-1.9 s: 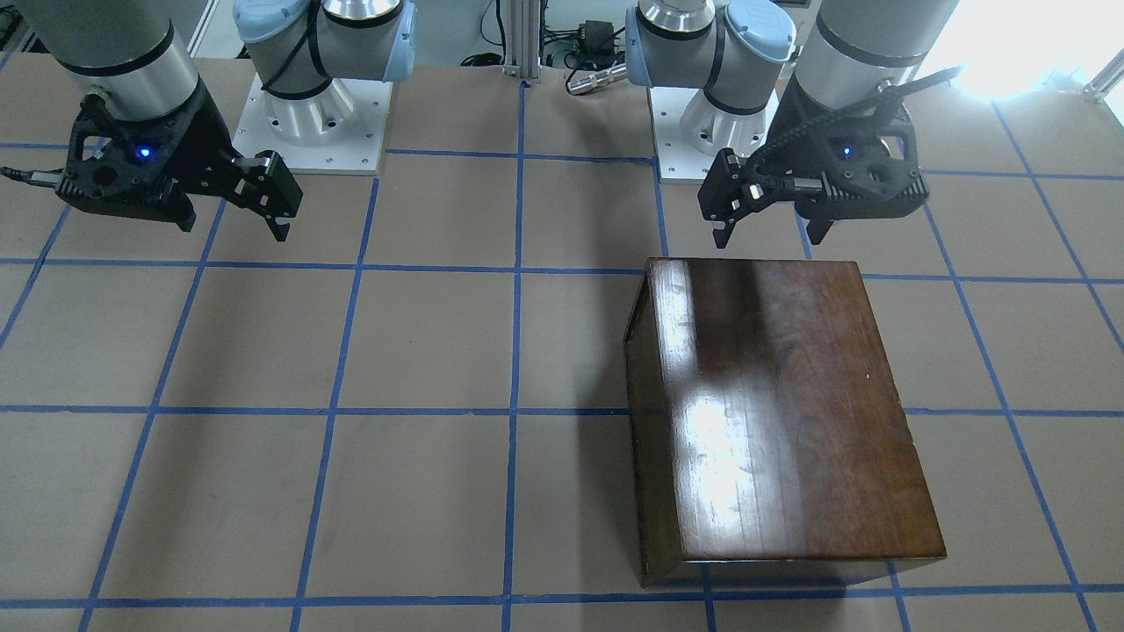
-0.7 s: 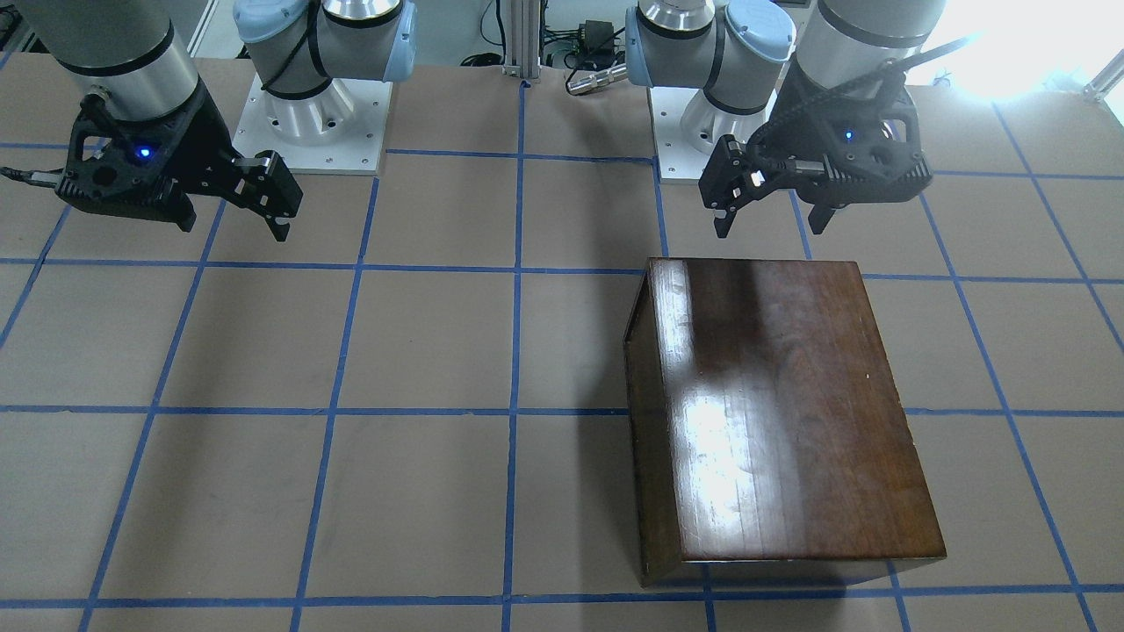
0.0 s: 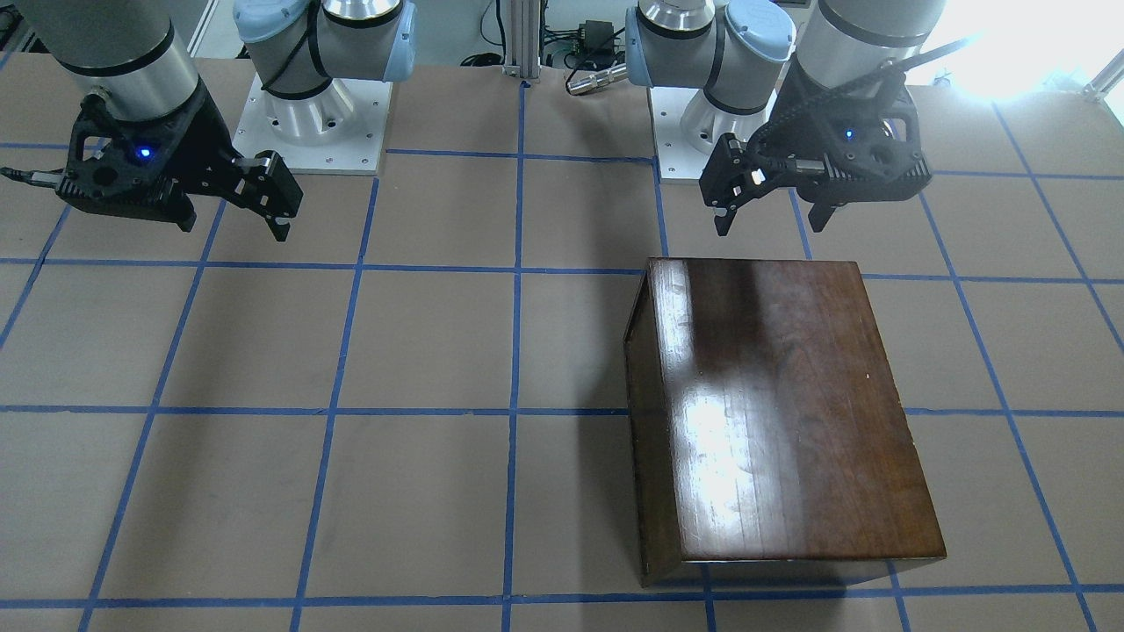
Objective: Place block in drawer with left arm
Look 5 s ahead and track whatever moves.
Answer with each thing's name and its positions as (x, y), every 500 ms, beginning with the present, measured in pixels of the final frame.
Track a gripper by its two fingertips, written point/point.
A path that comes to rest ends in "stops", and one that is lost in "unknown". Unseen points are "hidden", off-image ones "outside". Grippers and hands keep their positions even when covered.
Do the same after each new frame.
robot's left gripper: (808, 228)/(722, 231) (838, 241)/(753, 246) (926, 274)/(842, 281) (1000, 333)/(919, 331) (1016, 378)/(946, 365) (992, 392)/(937, 379) (952, 406)/(907, 393) (938, 414)/(896, 403) (925, 419)/(885, 409) (919, 420)/(879, 412) (915, 423)/(880, 416)

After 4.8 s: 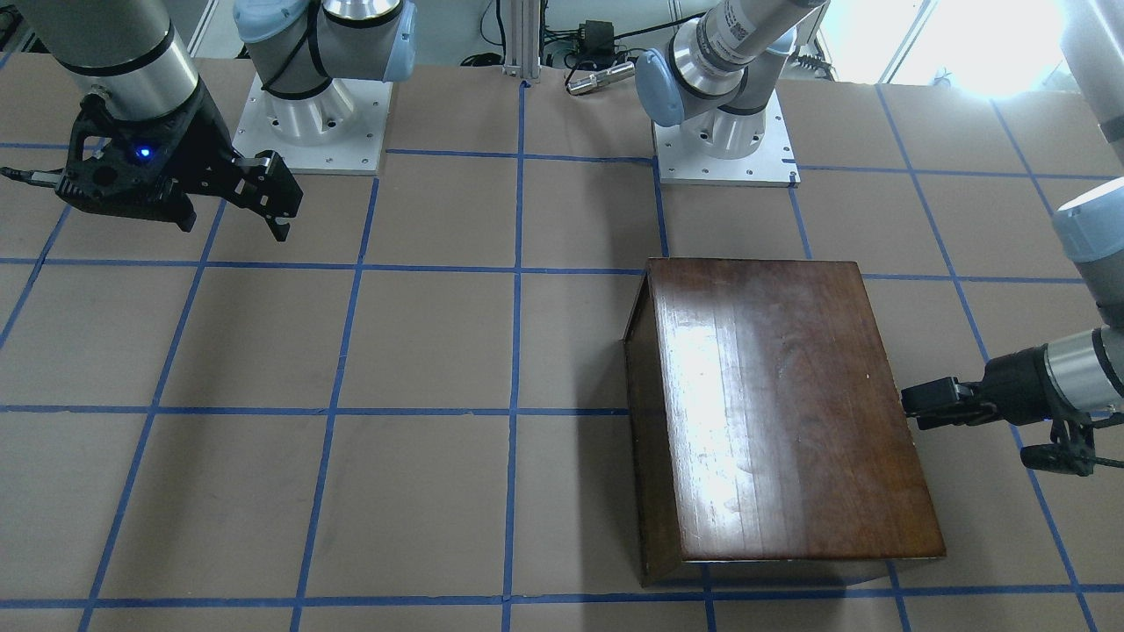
wooden drawer: hidden hidden hidden (844, 413) (861, 413) (878, 413) (893, 413) (899, 413) stops
robot's left gripper: (918, 422)/(879, 415) (916, 422)/(888, 417) (937, 419)/(906, 414) (954, 417)/(921, 413) (977, 414)/(942, 410) (994, 411)/(958, 407) (1009, 406)/(973, 403) (1017, 405)/(979, 402) (1034, 400)/(993, 397) (1065, 400)/(1019, 398) outside/(1086, 434)

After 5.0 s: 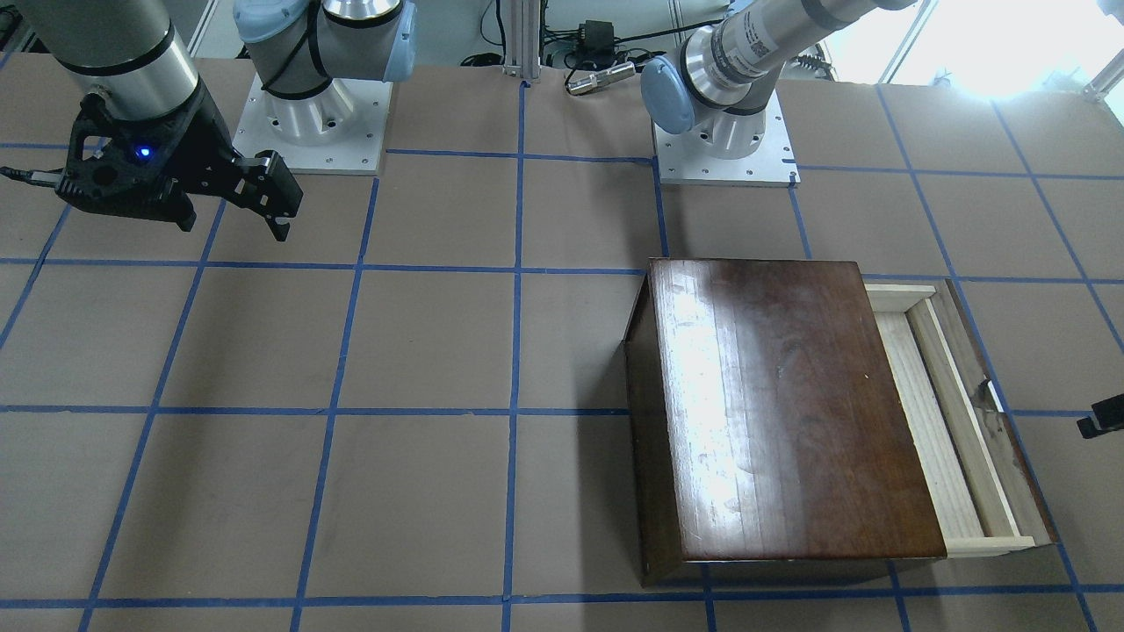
robot's left gripper: outside/(1083, 431) outside outside outside outside outside outside outside outside outside outside

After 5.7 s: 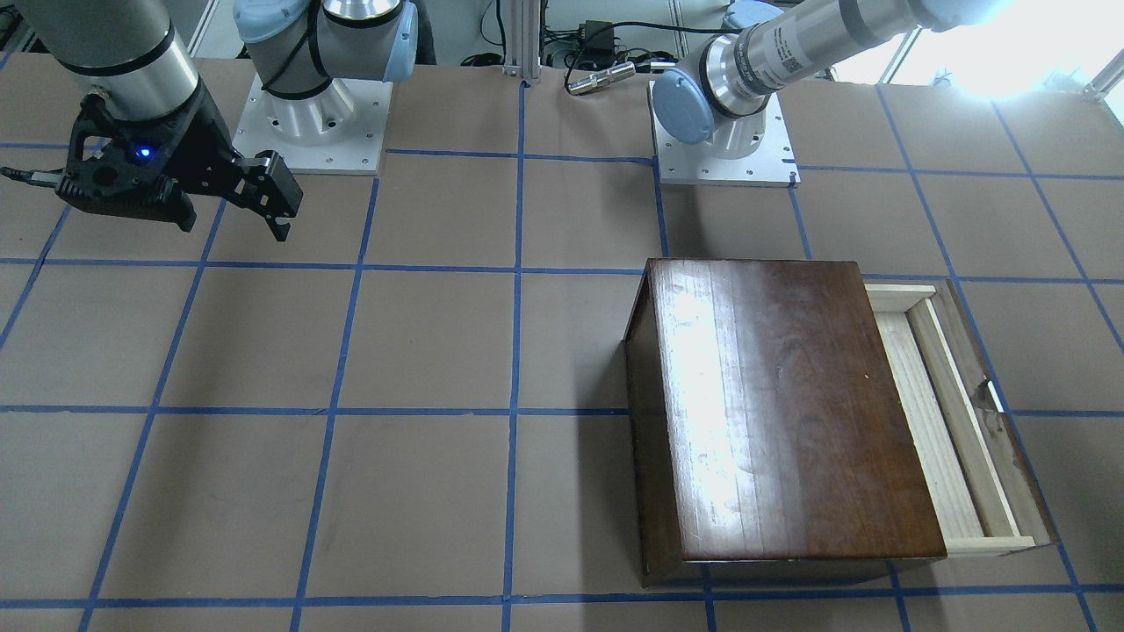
yellow block: hidden hidden hidden (1027, 370) (977, 372) (955, 379) (938, 387) (926, 393) stops
robot's left gripper: outside outside outside/(1097, 371) (1052, 385)/(1010, 384) (993, 386)/(953, 386) (965, 398)/(926, 398) (948, 402)/(910, 403) (941, 407)/(904, 408) (958, 406)/(900, 407) (984, 391)/(916, 392) (1000, 324)/(926, 323)

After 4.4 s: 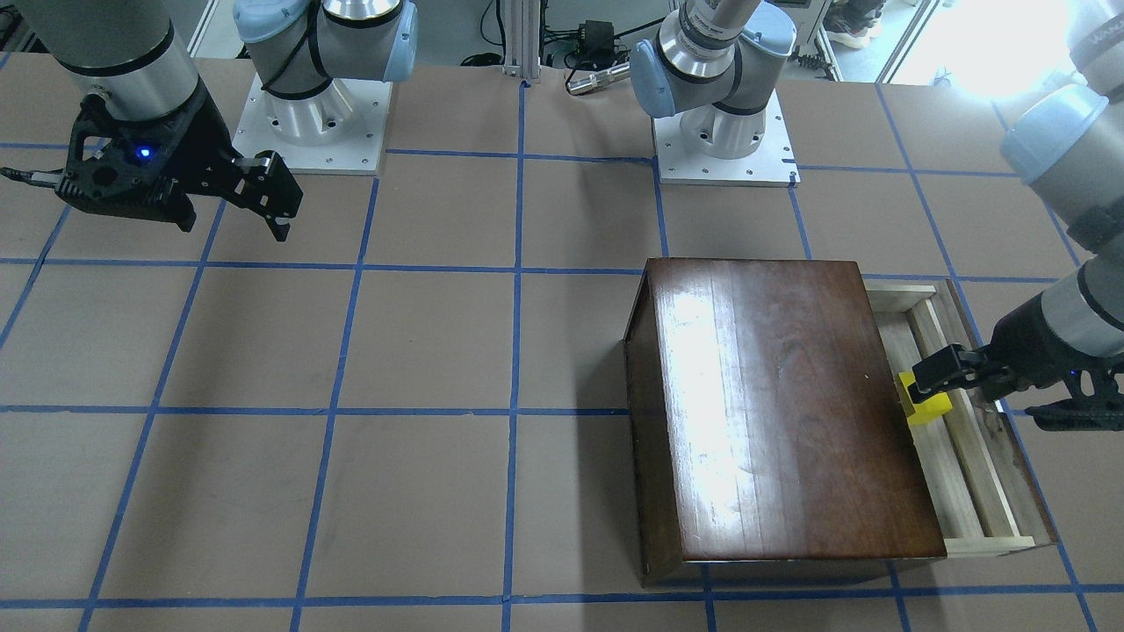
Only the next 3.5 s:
robot's left gripper: (980, 395)/(913, 396) (999, 338)/(926, 337) (1002, 266)/(924, 264) (999, 227)/(919, 223) (937, 218)/(856, 214) (842, 239)/(758, 231) (824, 244)/(738, 234) (826, 244)/(740, 234)

